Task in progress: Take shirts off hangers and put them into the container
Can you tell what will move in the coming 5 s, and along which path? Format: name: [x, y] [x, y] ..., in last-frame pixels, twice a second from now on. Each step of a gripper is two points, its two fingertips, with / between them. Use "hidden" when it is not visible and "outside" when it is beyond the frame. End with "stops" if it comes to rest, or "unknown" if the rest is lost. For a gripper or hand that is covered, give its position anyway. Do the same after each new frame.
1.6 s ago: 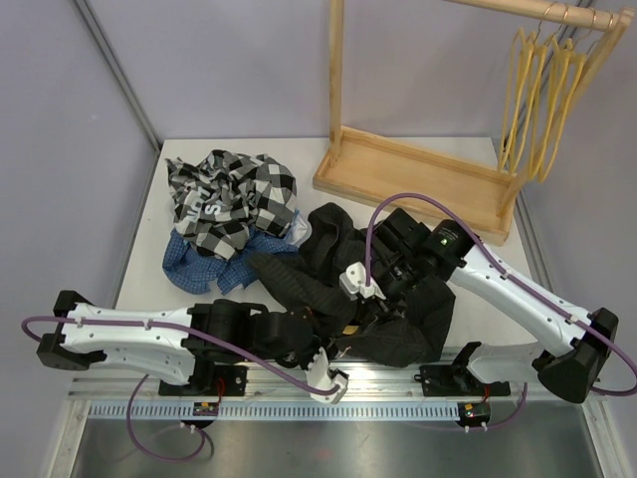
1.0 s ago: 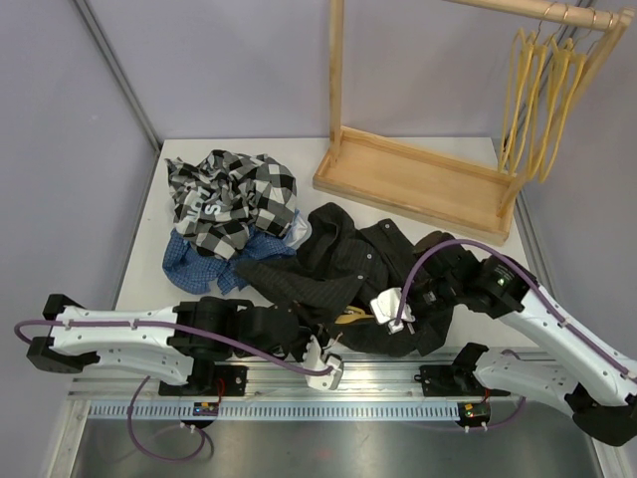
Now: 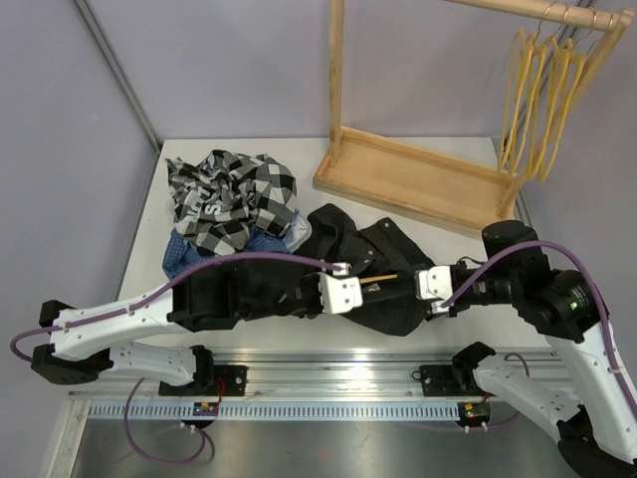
black pinstriped shirt: [353, 274] [355, 275] [356, 277] [358, 276] [359, 275] [361, 273] [365, 268] [363, 270] [353, 272] [356, 270] [363, 258]
yellow hanger: [363, 282] [357, 277] [350, 273] [346, 269] [346, 266] [347, 266] [346, 259] [343, 256] [335, 255] [338, 249] [349, 234]
robot's left gripper: [342, 283]/[342, 285] [349, 278]/[349, 279] [340, 268]/[341, 269] [331, 264]/[331, 265] [339, 264]/[339, 265] [339, 264]/[340, 265] [334, 266]/[335, 267] [330, 258]/[331, 259] [319, 258]/[320, 259] [322, 251]/[323, 252] [332, 239]/[333, 240]
robot's right gripper: [413, 288]/[413, 288] [428, 284]/[428, 284] [429, 281]/[429, 281] [427, 293]/[443, 259] [400, 234]/[419, 221] [393, 226]/[401, 221] [444, 194]/[444, 194] [446, 213]/[446, 213] [426, 250]/[426, 250] [429, 255]/[429, 255] [434, 241]/[457, 221]

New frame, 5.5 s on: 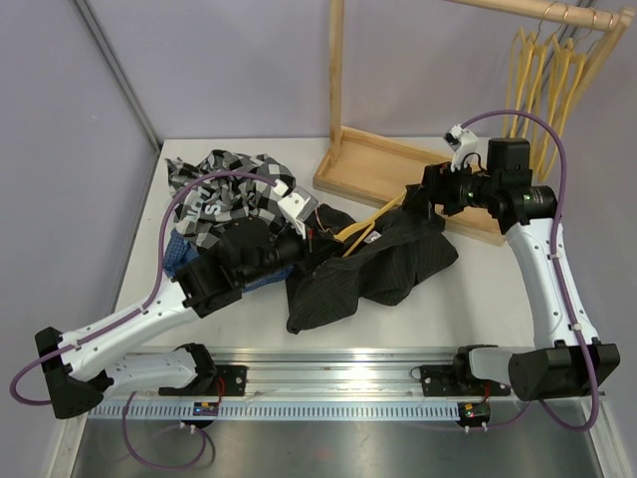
black pinstriped shirt: [366, 260] [368, 256] [366, 256] [362, 259] [361, 263] [360, 266] [357, 270] stops
yellow hanger: [355, 233] [358, 231] [361, 233] [363, 237] [360, 237] [356, 238] [353, 253] [354, 271] [362, 279] [375, 282] [391, 280]
robot's left gripper: [342, 242]/[343, 242] [341, 239]/[342, 240] [329, 245]/[330, 246] [341, 253]/[341, 254] [334, 250]/[334, 251] [321, 251]/[321, 251] [330, 261]/[330, 262] [327, 278]/[327, 279] [338, 274]/[338, 275] [340, 268]/[342, 280] [329, 246]/[344, 270]
robot's right gripper: [405, 207]/[428, 198] [424, 194]/[424, 194] [425, 206]/[425, 206] [432, 208]/[432, 208] [438, 210]/[438, 210] [435, 222]/[440, 220] [438, 263]/[454, 230] [420, 276]/[420, 234] [396, 300]/[388, 271] [393, 280]/[393, 280] [416, 282]/[416, 282]

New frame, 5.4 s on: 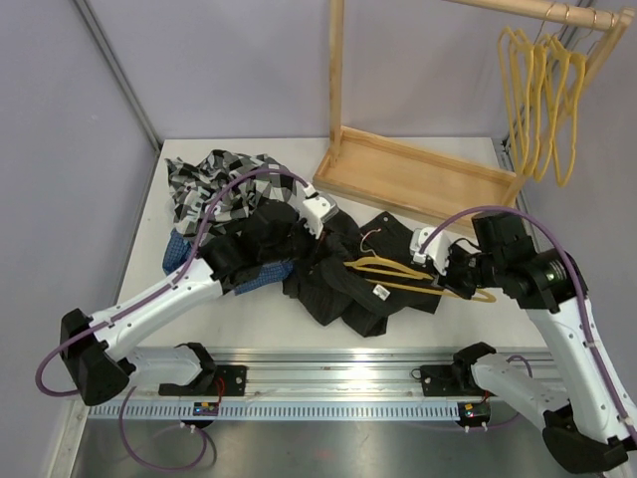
yellow hanger: [403, 278] [400, 247] [387, 239] [370, 245] [362, 248] [362, 255] [360, 260] [359, 261] [341, 246] [366, 175] [417, 111]
robot's left gripper: [330, 251]/[330, 251] [290, 257]/[290, 257] [293, 241]/[308, 279] [298, 246]/[305, 289] [300, 246]/[306, 288] [299, 244]/[304, 289] [302, 252]/[305, 268] [299, 267]/[299, 267] [292, 265]/[292, 265] [326, 194]/[326, 195] [372, 135]/[372, 135]
robot's right gripper: [434, 280]/[434, 280] [460, 266]/[460, 266] [450, 264]/[450, 264] [424, 253]/[424, 253] [418, 253]/[418, 253] [417, 257]/[417, 257] [417, 259]/[417, 259] [415, 266]/[415, 258] [426, 235]/[456, 202] [404, 295]/[419, 262] [402, 307]/[413, 272]

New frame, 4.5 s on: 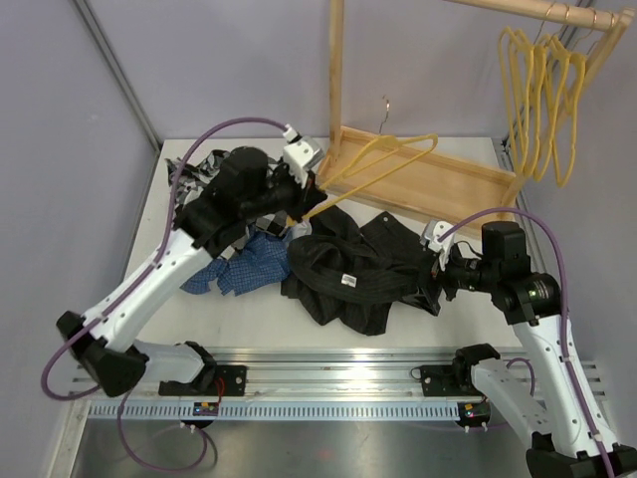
yellow hanger: [366, 174] [418, 110] [438, 79] [438, 48] [419, 52] [408, 56] [396, 59] [385, 61] [380, 58] [382, 57] [385, 55]
robot's left gripper: [326, 194]/[327, 195] [372, 134]/[372, 135] [390, 106]/[391, 107] [396, 85]/[396, 85] [386, 85]/[387, 85] [376, 86]/[377, 87] [340, 94]/[370, 106] [297, 191]/[324, 219] [323, 257]/[332, 294] [339, 254]/[342, 289] [349, 281]/[350, 289]

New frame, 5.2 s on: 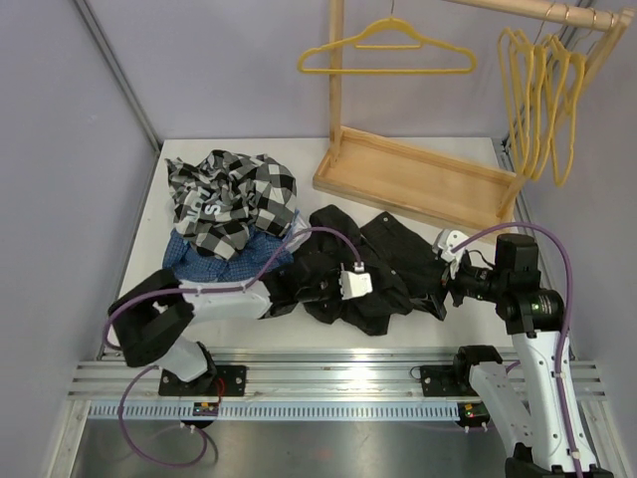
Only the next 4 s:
black pinstriped shirt: [364, 270] [329, 247] [281, 212] [213, 156] [180, 130] [122, 134] [192, 186] [205, 206] [209, 216]
robot's left gripper: [349, 285]/[349, 285] [299, 220]/[299, 220] [238, 158]/[238, 158] [169, 25]/[170, 25] outside outside [175, 106]/[175, 106] [213, 210]/[217, 209] [181, 220]/[217, 211]

